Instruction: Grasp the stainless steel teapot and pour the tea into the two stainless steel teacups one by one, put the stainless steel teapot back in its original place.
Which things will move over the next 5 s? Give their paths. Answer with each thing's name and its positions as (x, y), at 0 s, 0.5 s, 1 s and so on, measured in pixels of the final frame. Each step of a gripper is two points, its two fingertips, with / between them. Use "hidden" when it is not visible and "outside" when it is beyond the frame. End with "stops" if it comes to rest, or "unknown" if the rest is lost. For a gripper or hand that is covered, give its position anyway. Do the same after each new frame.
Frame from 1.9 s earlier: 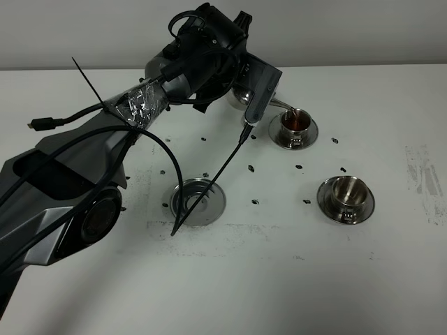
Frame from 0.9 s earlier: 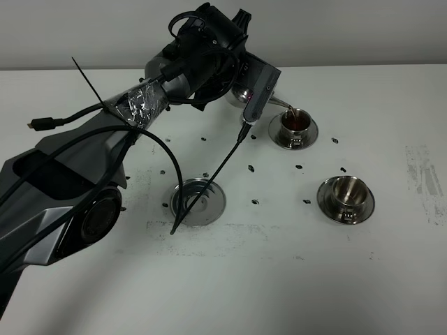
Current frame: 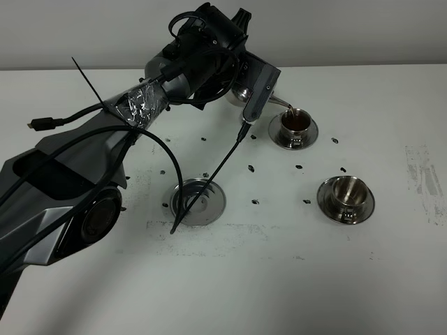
stainless steel teapot: (241, 87) (241, 86) (241, 76) (236, 61) (228, 73) (227, 95) (222, 106) (223, 97) (225, 43) (224, 11) (213, 3)
black robot gripper: (210, 81)/(212, 87) (210, 82)/(213, 88) (208, 79)/(212, 85) (203, 73)/(210, 77) (205, 91)/(212, 95) (204, 113)/(211, 116) (200, 123)/(207, 127) (200, 115)/(207, 119) (199, 63)/(207, 67) (195, 30)/(203, 34) (184, 23)/(193, 26)

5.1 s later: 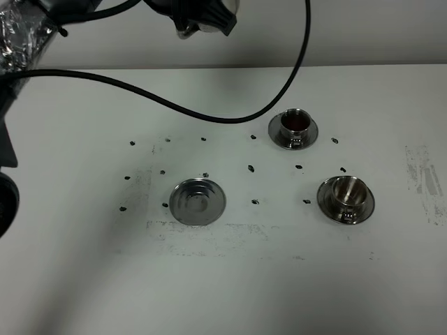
stainless steel teapot: (211, 3) (193, 28) (193, 58) (228, 98) (246, 119) (264, 141) (277, 156) (284, 150) (290, 151) (285, 154) (286, 155)
black robot gripper: (182, 22)/(191, 26) (159, 51)/(168, 56) (155, 81)/(163, 86) (190, 113)/(197, 119) (208, 131)/(214, 137) (226, 147)/(231, 154) (239, 158)/(242, 165) (247, 149)/(248, 156) (253, 146)/(254, 153) (250, 145)/(250, 152) (251, 144)/(250, 151)

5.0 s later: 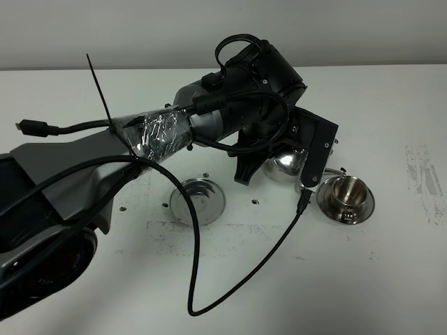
stainless steel teapot: (286, 156) (284, 153) (288, 151) (288, 156) (289, 153) (290, 151) (291, 151) (289, 150) stops
black robot gripper: (251, 144)/(250, 151) (251, 139)/(249, 146) (256, 136)/(254, 143) (257, 142)/(255, 148) (258, 138)/(256, 145) (259, 137)/(257, 144) (261, 137)/(259, 144) (260, 135)/(258, 142) stops

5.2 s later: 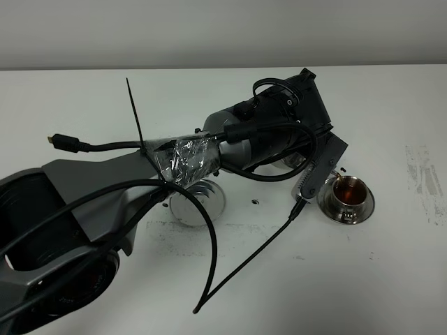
stainless steel teapot: (290, 147) (292, 148) (294, 146) (296, 145) (299, 146) (300, 146) (298, 147) (299, 144) (295, 123) (299, 110) (292, 133)
black robot gripper: (261, 133)/(259, 140) (263, 133)/(261, 140) (265, 131)/(264, 138) (267, 131)/(266, 137) (270, 131)/(269, 138) (270, 133)/(269, 140) (265, 139)/(266, 146) (263, 149)/(266, 155) (256, 134)/(261, 140) (258, 128)/(265, 134) (254, 152)/(261, 158)

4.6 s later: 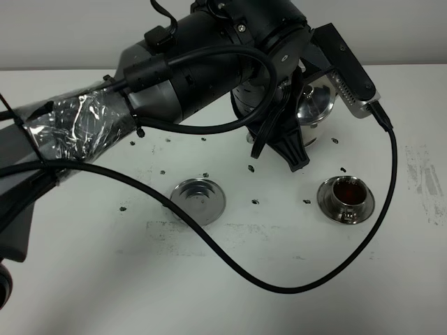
stainless steel teapot: (300, 108) (290, 139) (280, 170) (277, 188) (269, 184) (232, 177) (208, 181) (203, 185) (197, 189) stops
black robot gripper: (259, 128)/(266, 134) (253, 158)/(260, 164) (246, 188)/(253, 194) (246, 205)/(253, 211) (237, 201)/(244, 207) (199, 198)/(206, 203) (177, 202)/(184, 207) (174, 206)/(181, 211) (170, 209)/(177, 214) (169, 209)/(179, 216) (167, 209)/(181, 217)

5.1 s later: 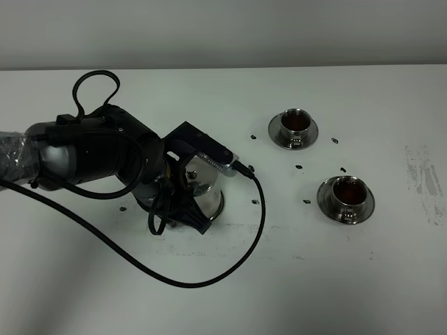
black robot gripper: (167, 209)/(182, 217) (163, 208)/(181, 219) (159, 207)/(180, 221) (144, 196)/(170, 201) (77, 171)/(103, 166) outside outside outside outside outside outside

